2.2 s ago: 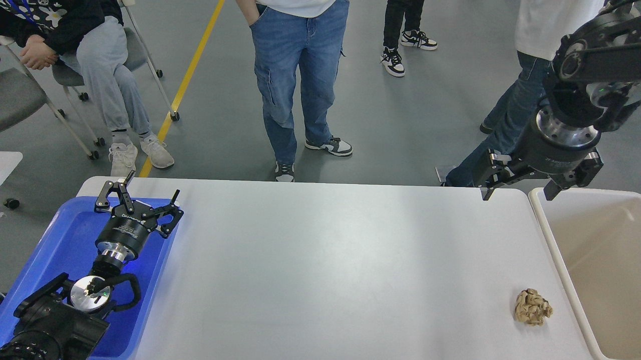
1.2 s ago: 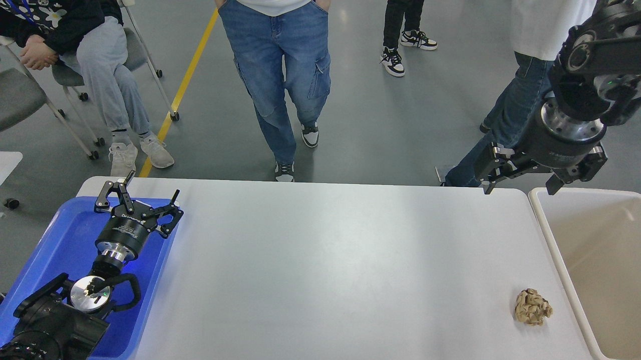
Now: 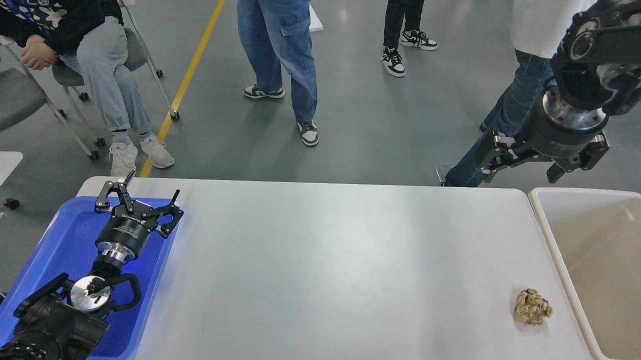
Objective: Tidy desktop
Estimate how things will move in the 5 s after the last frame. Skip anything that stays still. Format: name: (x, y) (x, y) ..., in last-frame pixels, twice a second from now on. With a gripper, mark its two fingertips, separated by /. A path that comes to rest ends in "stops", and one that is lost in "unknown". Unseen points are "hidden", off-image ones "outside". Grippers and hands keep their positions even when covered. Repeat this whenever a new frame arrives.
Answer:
robot's right gripper: (471, 170)/(526, 172) (456, 174)/(510, 180) (459, 185)/(513, 192) (494, 195)/(548, 207) (546, 214)/(603, 230) (561, 237)/(617, 254) (561, 260)/(613, 280) (529, 277)/(575, 297) (514, 289)/(558, 309) (507, 273)/(548, 294) (501, 281)/(541, 303)

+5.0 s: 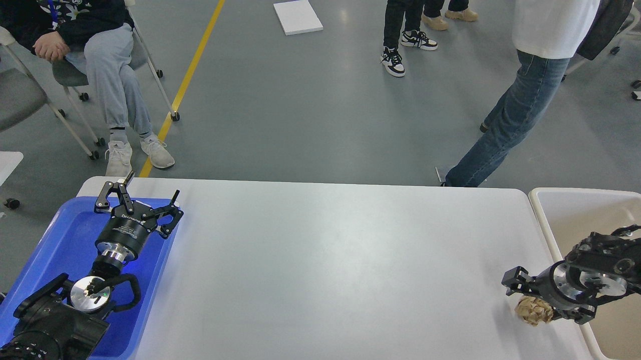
crumpled brown paper ball: (534, 309) (537, 309) (535, 308) (534, 310) (533, 314) (530, 317) (543, 281) (559, 239) (576, 204) (581, 191) (607, 187)
robot's right gripper: (501, 281)/(541, 303) (511, 284)/(551, 307) (519, 280)/(559, 304) (515, 285)/(548, 304) (520, 303)/(520, 303) (517, 306)/(517, 306) (526, 270)/(526, 270) (533, 227)/(533, 227) (549, 190)/(549, 190) (551, 176)/(551, 176) (586, 164)/(586, 164)

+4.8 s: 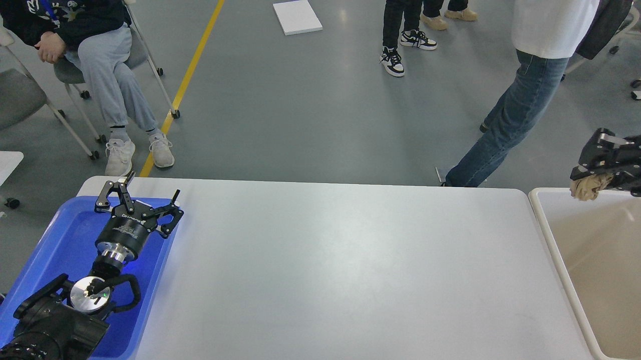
crumpled brown paper ball: (590, 185) (635, 191) hidden hidden (639, 248) (640, 267) (640, 268) (640, 259) hidden hidden hidden
robot's right gripper: (566, 167)/(566, 167) (624, 171)/(624, 171) outside outside outside outside outside outside outside outside outside

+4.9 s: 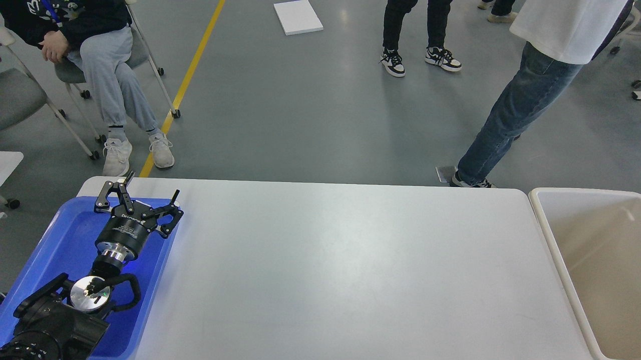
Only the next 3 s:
robot's right gripper: outside outside (630, 194)/(615, 232) (609, 158)/(575, 189) (542, 129)/(506, 157) (554, 140)/(510, 160) (539, 157)/(499, 178)

